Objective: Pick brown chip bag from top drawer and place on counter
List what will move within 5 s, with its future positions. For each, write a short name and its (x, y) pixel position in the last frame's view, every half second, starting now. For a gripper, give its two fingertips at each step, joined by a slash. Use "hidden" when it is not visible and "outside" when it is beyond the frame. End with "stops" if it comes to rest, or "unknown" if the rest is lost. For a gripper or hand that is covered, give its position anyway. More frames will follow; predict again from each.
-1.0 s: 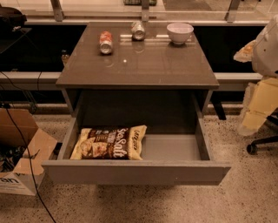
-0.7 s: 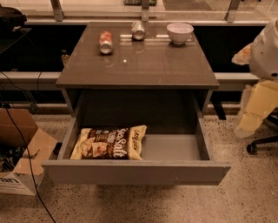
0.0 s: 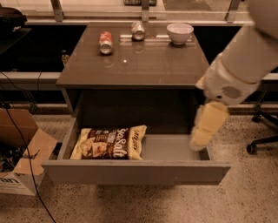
brown chip bag: (109, 143) (109, 143) (109, 143) (109, 143) (109, 143) (108, 144) (108, 144) (107, 144) (106, 143) (117, 139) (129, 135)
robot gripper: (195, 148)/(192, 137) (176, 150)/(174, 139) (167, 150)/(165, 140) (155, 150)/(154, 140) (141, 147)/(140, 138) (132, 147)/(133, 137) (124, 146)/(126, 137) (119, 146)/(121, 137) (119, 144)/(120, 139) (126, 136)/(127, 132) (135, 128)/(136, 125)

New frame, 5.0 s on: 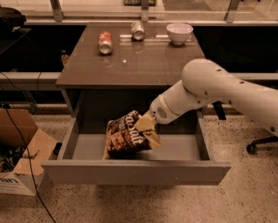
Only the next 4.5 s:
brown chip bag: (129, 135) (148, 129) (168, 114) (180, 86) (193, 59) (178, 50) (160, 44) (157, 42) (154, 40) (158, 47)
robot gripper: (135, 128)/(136, 125) (151, 120)/(152, 116) (169, 102)/(169, 98) (181, 72)/(182, 68) (194, 42)/(194, 38) (178, 30)/(179, 27) (161, 23)/(162, 20) (157, 21)/(158, 18) (153, 20)/(154, 17) (148, 28)/(157, 19)

